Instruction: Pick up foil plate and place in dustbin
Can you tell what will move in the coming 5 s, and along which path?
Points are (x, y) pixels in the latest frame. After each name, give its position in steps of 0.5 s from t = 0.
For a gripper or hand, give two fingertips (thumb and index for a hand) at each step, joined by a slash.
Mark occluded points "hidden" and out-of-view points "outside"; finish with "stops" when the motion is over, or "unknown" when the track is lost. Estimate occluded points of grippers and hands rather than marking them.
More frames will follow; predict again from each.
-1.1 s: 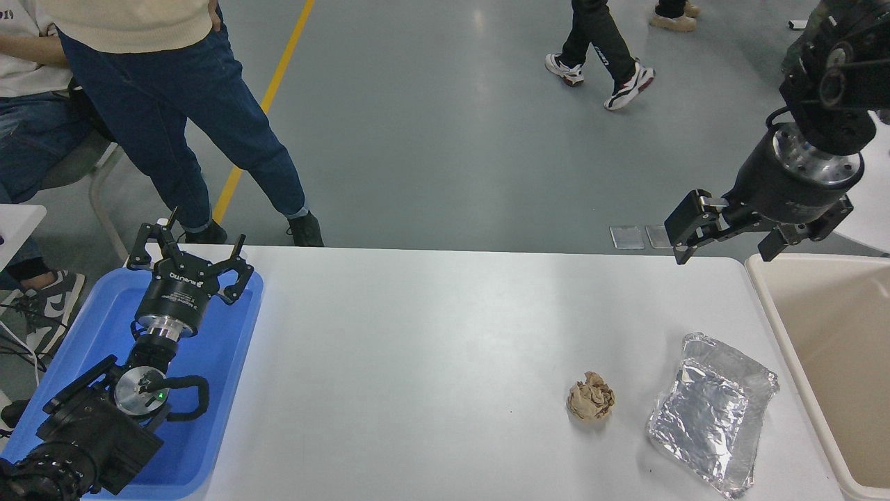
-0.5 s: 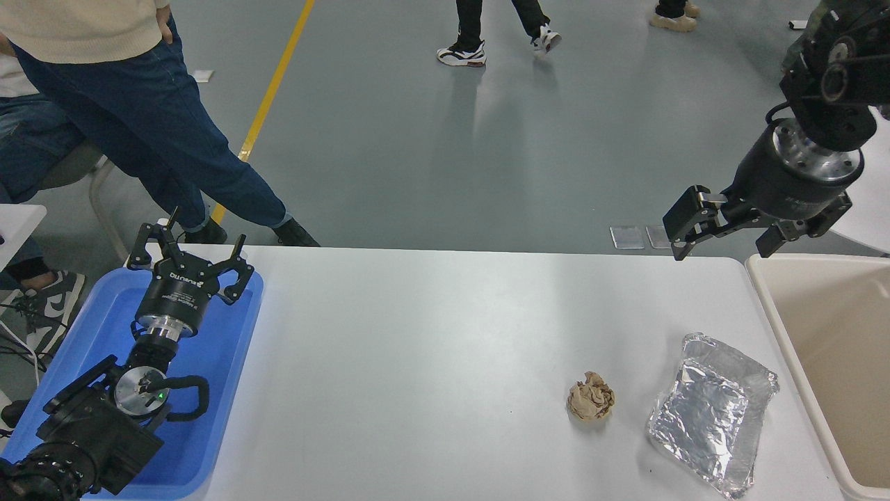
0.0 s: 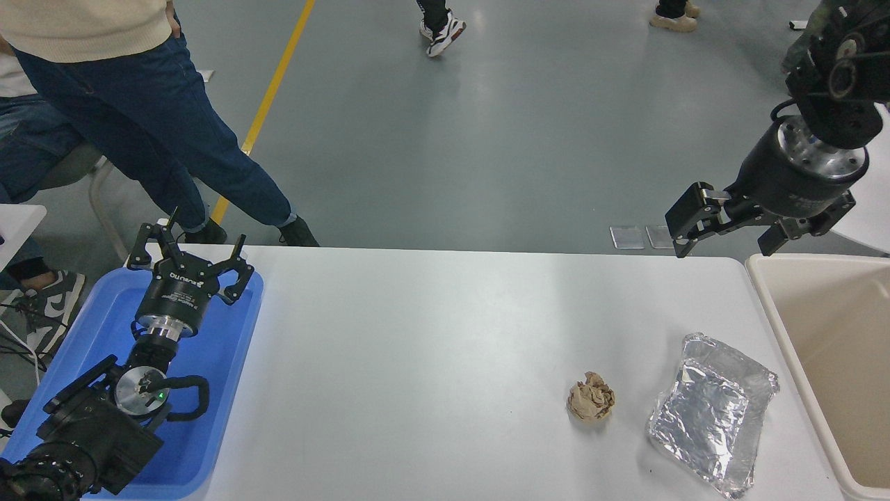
aluminium foil plate: (713, 411) (713, 411) (713, 411) (713, 411) (713, 411) (713, 411) (713, 411) (712, 412) (710, 403) (731, 307) (787, 191)
human hand: (174, 24)/(178, 36) (214, 22)/(219, 35) (218, 27)/(222, 41) (216, 25)/(220, 38) outside outside outside outside outside outside outside
robot's right gripper: (685, 248)/(764, 247) (690, 248)/(769, 248) (715, 251)/(797, 255) (746, 282)/(818, 300) (760, 343)/(830, 367) (740, 405)/(801, 434) (743, 445)/(780, 465) (744, 461)/(744, 461) (743, 471)/(743, 471) (777, 361)/(777, 361) (843, 223)/(843, 223)

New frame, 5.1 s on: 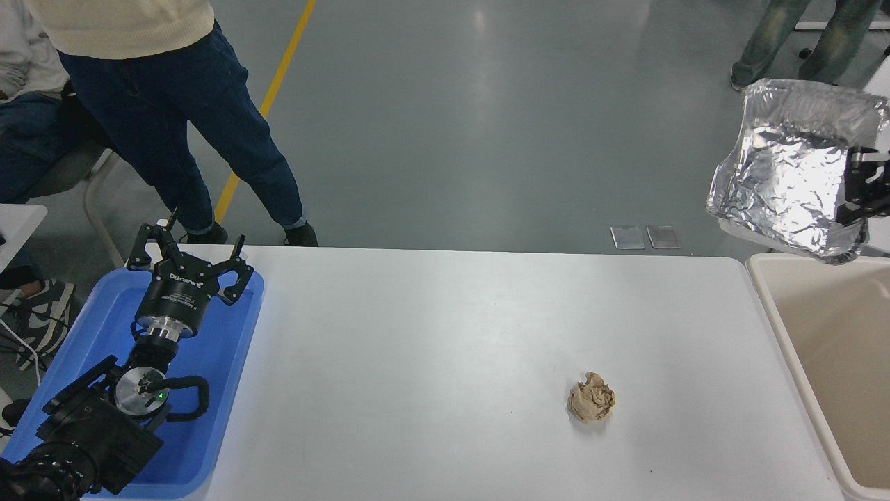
aluminium foil plate: (798, 168) (853, 168) (888, 287) (889, 311) (889, 329) (889, 341) hidden hidden hidden hidden hidden
robot's right gripper: (852, 212)/(852, 212) outside outside outside outside outside outside outside (813, 357)/(882, 395) (762, 305)/(840, 324) (726, 221)/(806, 227)

